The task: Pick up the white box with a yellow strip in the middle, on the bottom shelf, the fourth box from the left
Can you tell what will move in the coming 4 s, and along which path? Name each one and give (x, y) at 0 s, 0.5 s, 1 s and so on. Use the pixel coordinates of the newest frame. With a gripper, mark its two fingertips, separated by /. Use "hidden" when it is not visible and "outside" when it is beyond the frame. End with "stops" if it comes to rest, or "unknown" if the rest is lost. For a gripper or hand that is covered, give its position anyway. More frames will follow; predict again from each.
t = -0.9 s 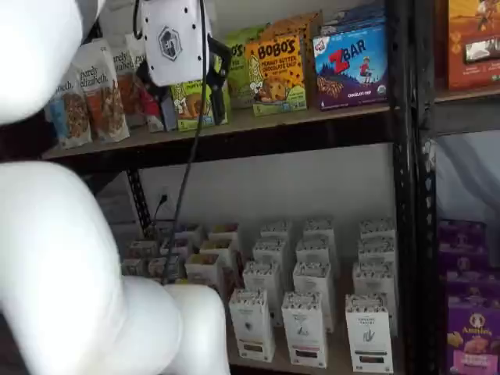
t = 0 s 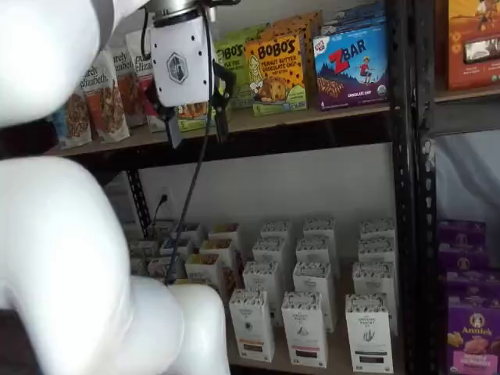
gripper: (179, 137)/(222, 133) (186, 165)/(225, 160) (188, 193)/(226, 189) (190, 224)/(224, 219) (192, 241)/(224, 237) (195, 258)/(225, 256) (199, 278)/(228, 279) (209, 294)/(238, 294) (215, 304)/(242, 305)

